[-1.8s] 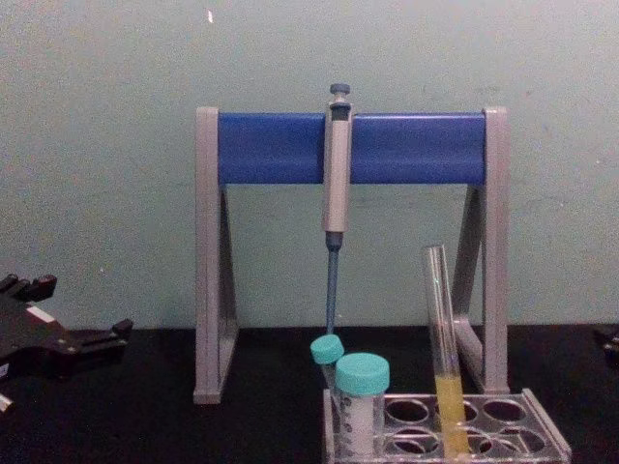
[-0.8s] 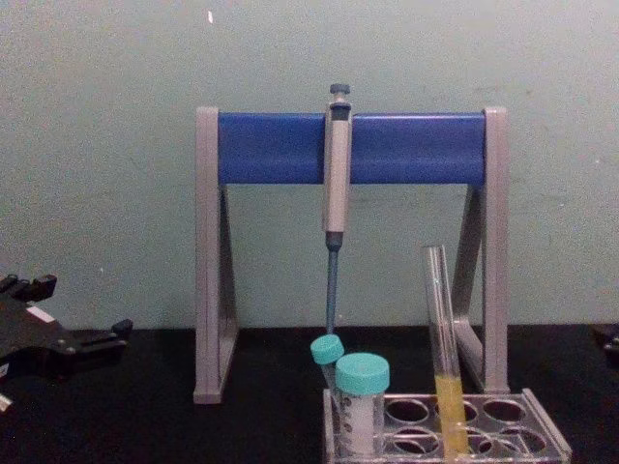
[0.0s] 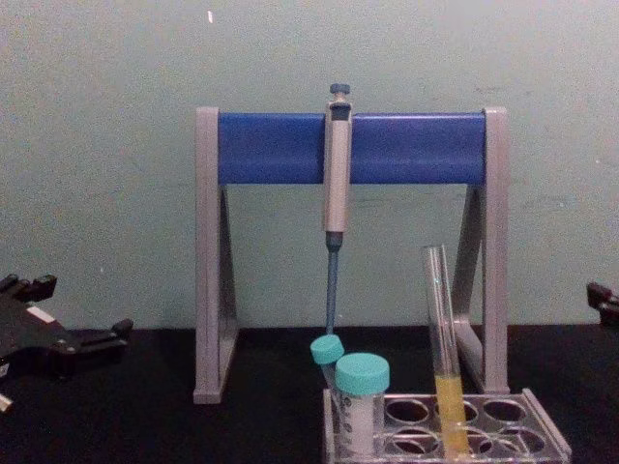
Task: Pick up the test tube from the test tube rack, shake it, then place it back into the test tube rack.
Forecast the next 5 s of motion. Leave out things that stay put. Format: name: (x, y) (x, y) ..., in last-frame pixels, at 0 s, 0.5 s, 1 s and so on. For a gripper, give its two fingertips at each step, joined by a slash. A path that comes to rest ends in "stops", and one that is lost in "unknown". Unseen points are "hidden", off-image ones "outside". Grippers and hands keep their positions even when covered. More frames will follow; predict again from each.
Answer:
glass test tube with yellow liquid: (447, 363) (447, 363) (447, 363) (447, 363) (447, 363) (447, 363) (447, 363) (447, 363) (448, 363) (450, 361) (454, 338)
robot's right gripper: (595, 292)/outside (532, 249)/(600, 212) (464, 269)/(524, 237) (426, 291)/(484, 262) (405, 308)/(464, 278) (400, 309)/(459, 282) (397, 312)/(455, 287) (398, 311)/(454, 287) (409, 305)/(441, 292) (421, 302)/(435, 295) (422, 300)/(436, 294)

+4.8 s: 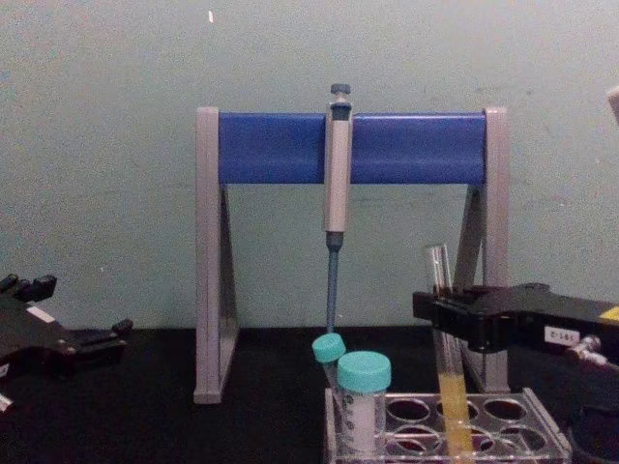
glass test tube with yellow liquid: (451, 361) (458, 304) (466, 247) (468, 204) (510, 227) (528, 218) (502, 183) (482, 203) (569, 221) (524, 204) (521, 220)
robot's right gripper: (421, 302)/(435, 296) (432, 263)/(446, 258) (473, 152)/(488, 148) (448, 139)/(464, 135) (466, 163)/(478, 159) (550, 138)/(564, 132) (483, 118)/(498, 114) (454, 135)/(466, 131) (541, 149)/(553, 143) (510, 139)/(526, 135) (456, 143)/(468, 141)

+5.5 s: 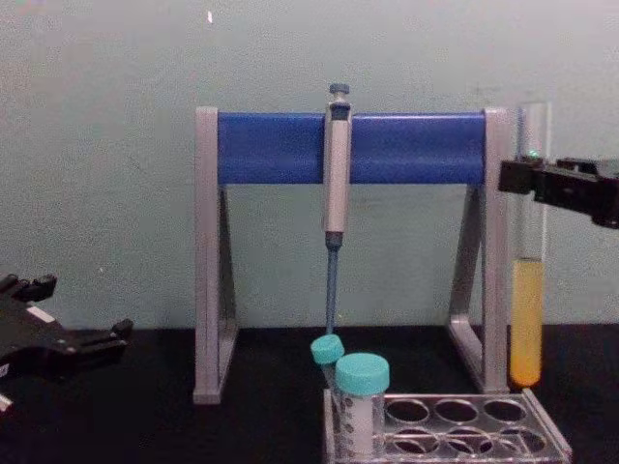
glass test tube with yellow liquid: (529, 244) (522, 224) (473, 227) (483, 256) (486, 262) (467, 278) (461, 300) (455, 322) (449, 343) (447, 355) (447, 362)
robot's right gripper: (506, 170)/(517, 166) (502, 159)/(516, 155) (447, 157)/(460, 155) (470, 186)/(481, 181) (461, 192)/(473, 187) (443, 211)/(454, 205) (432, 233)/(444, 227) (428, 258)/(439, 250) (423, 278)/(434, 271) (421, 296)/(433, 288) (420, 304)/(432, 296)

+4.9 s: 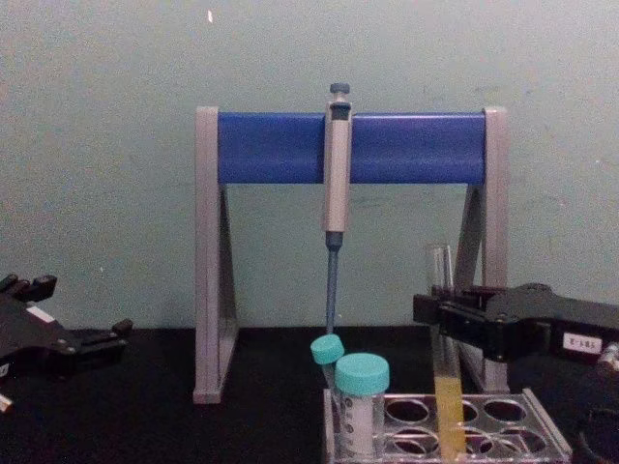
robot's right gripper: (420, 304)/(431, 296) (419, 306)/(431, 298) (420, 305)/(431, 297) (407, 310)/(438, 290) (400, 317)/(447, 285) (422, 274)/(474, 244) (524, 232)/(591, 208) (556, 330)/outside (556, 341)/outside stops

